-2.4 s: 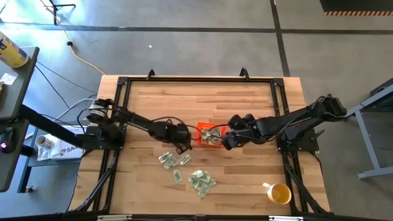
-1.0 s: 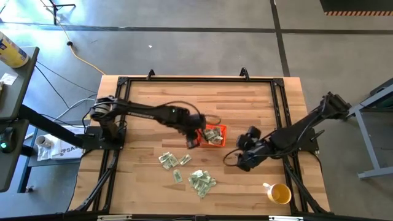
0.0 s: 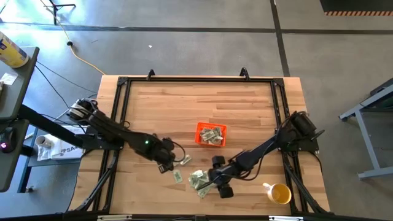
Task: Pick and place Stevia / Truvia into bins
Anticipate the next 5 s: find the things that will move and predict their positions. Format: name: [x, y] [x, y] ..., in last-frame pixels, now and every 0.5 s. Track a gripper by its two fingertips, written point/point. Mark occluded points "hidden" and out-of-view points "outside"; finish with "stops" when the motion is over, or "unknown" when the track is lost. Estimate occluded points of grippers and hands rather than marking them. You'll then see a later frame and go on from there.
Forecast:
green sweetener packet: [185, 160] [185, 160] [185, 160] [185, 160] [185, 160] hidden hidden hidden hidden hidden [214, 133]
green sweetener packet: [210, 183] hidden hidden [207, 134] [207, 135] [208, 134] [209, 134] [209, 134] hidden hidden hidden
robot's left gripper: [164, 152]/[166, 156] [161, 146]/[163, 151] [163, 138]/[165, 143] [171, 140]/[173, 144] [177, 141]/[179, 145] [179, 145]/[185, 153] [181, 152]/[186, 159] [181, 151]/[186, 159] [181, 135]/[184, 140] [193, 132]/[193, 132] [208, 124]/[208, 124]
robot's right gripper: [215, 188]/[213, 177] [212, 181]/[212, 172] [221, 174]/[221, 171] [221, 142]/[221, 141] [213, 132]/[215, 129] [222, 136]/[226, 126] [233, 137]/[237, 128] [233, 134]/[238, 125] [234, 131]/[240, 123] [235, 134]/[243, 127] [239, 131]/[247, 124]

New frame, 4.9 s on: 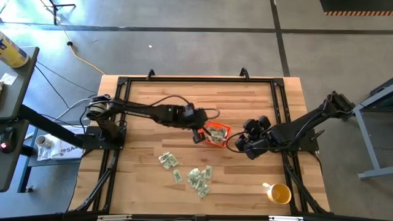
green sweetener packet: [208, 173] [208, 173] [208, 173] [208, 173] [208, 173] [211, 165] hidden [212, 131] stops
robot's left gripper: [204, 123]/[204, 123] [211, 126]/[212, 130] [188, 129]/[192, 138] [169, 145]/[174, 153] [165, 145]/[169, 153] [164, 144]/[169, 151] [167, 140]/[172, 147] [168, 141]/[173, 147] [162, 145]/[166, 152] [154, 155]/[158, 161] [154, 157]/[158, 164]
robot's right gripper: [238, 132]/[245, 125] [238, 136]/[244, 129] [221, 156]/[222, 146] [208, 175]/[205, 165] [212, 174]/[209, 165] [214, 165]/[214, 165] [221, 131]/[221, 130] [219, 132]/[222, 126] [224, 145]/[228, 135] [228, 151]/[231, 141] [231, 152]/[235, 143]

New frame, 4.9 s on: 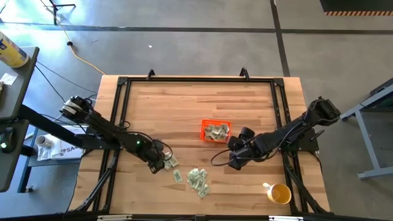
robot's left gripper: [153, 157]/[157, 164] [157, 152]/[161, 158] [159, 152]/[164, 159] [159, 152]/[165, 160] [159, 152]/[161, 156] [171, 150]/[171, 151] [205, 129]/[205, 130] [202, 128]/[205, 133] [165, 139]/[171, 146] [162, 152]/[169, 156] [161, 150]/[167, 154]
robot's right gripper: [231, 152]/[235, 143] [231, 151]/[236, 142] [231, 150]/[236, 141] [232, 150]/[237, 141] [233, 149]/[238, 140] [232, 145]/[238, 137] [242, 144]/[248, 135] [240, 146]/[246, 137] [232, 148]/[237, 139] [225, 153]/[229, 143] [225, 152]/[230, 143]

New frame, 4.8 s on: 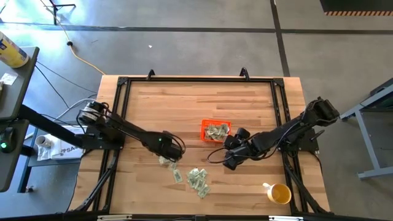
green sweetener packet: [165, 160] [167, 158] [184, 149] [205, 138] [218, 132] stops
robot's left gripper: [160, 149]/[167, 152] [164, 149]/[167, 151] [173, 138]/[173, 138] [204, 123]/[204, 123] [212, 123]/[214, 127] [181, 126]/[185, 134] [172, 140]/[177, 147] [174, 141]/[178, 148] [175, 144]/[180, 151] [178, 145]/[182, 150] [179, 145]/[183, 151]
robot's right gripper: [225, 152]/[229, 143] [226, 152]/[230, 143] [228, 151]/[232, 142] [234, 148]/[241, 140] [235, 150]/[241, 143] [228, 149]/[233, 140] stops

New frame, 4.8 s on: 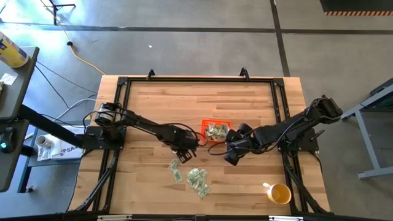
green sweetener packet: hidden hidden [181, 143] [181, 143] hidden hidden [216, 133] [212, 131] stops
green sweetener packet: [173, 165] [173, 165] [173, 165] [173, 165] [173, 165] [173, 165] [173, 165] [173, 165] [173, 165] [173, 165] [180, 160]
robot's left gripper: [178, 145]/[182, 151] [182, 140]/[183, 142] [193, 135]/[194, 135] [179, 137]/[184, 145] [179, 139]/[183, 145] [185, 135]/[185, 135] [211, 129]/[211, 129] [199, 129]/[202, 137] [173, 144]/[178, 150] [171, 159]/[176, 164] [173, 158]/[176, 161]
robot's right gripper: [227, 149]/[232, 140] [227, 146]/[233, 138] [234, 138]/[241, 130] [239, 142]/[245, 134] [234, 141]/[241, 133] [234, 140]/[241, 133] [239, 146]/[246, 139] [241, 147]/[247, 139] [235, 145]/[241, 137] stops

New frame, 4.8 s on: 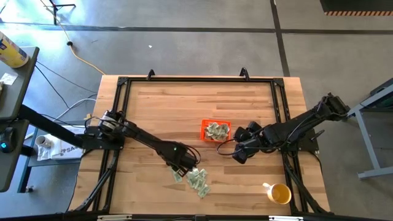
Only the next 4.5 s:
green sweetener packet: [173, 165] [190, 153] [207, 141] [221, 131] [222, 131] hidden [221, 131] stops
robot's left gripper: [171, 160]/[175, 165] [186, 145]/[186, 146] [213, 126]/[213, 126] [212, 130]/[212, 131] [209, 129]/[211, 134] [213, 127]/[216, 134] [206, 123]/[210, 133] [189, 136]/[193, 146] [170, 153]/[175, 163] [171, 169]/[170, 180]
robot's right gripper: [235, 147]/[240, 138] [241, 143]/[246, 134] [245, 147]/[251, 139] [246, 147]/[252, 139] [245, 146]/[252, 138] [245, 145]/[252, 137] [245, 145]/[252, 137] [240, 148]/[246, 139] [232, 153]/[237, 144] [231, 152]/[235, 143]

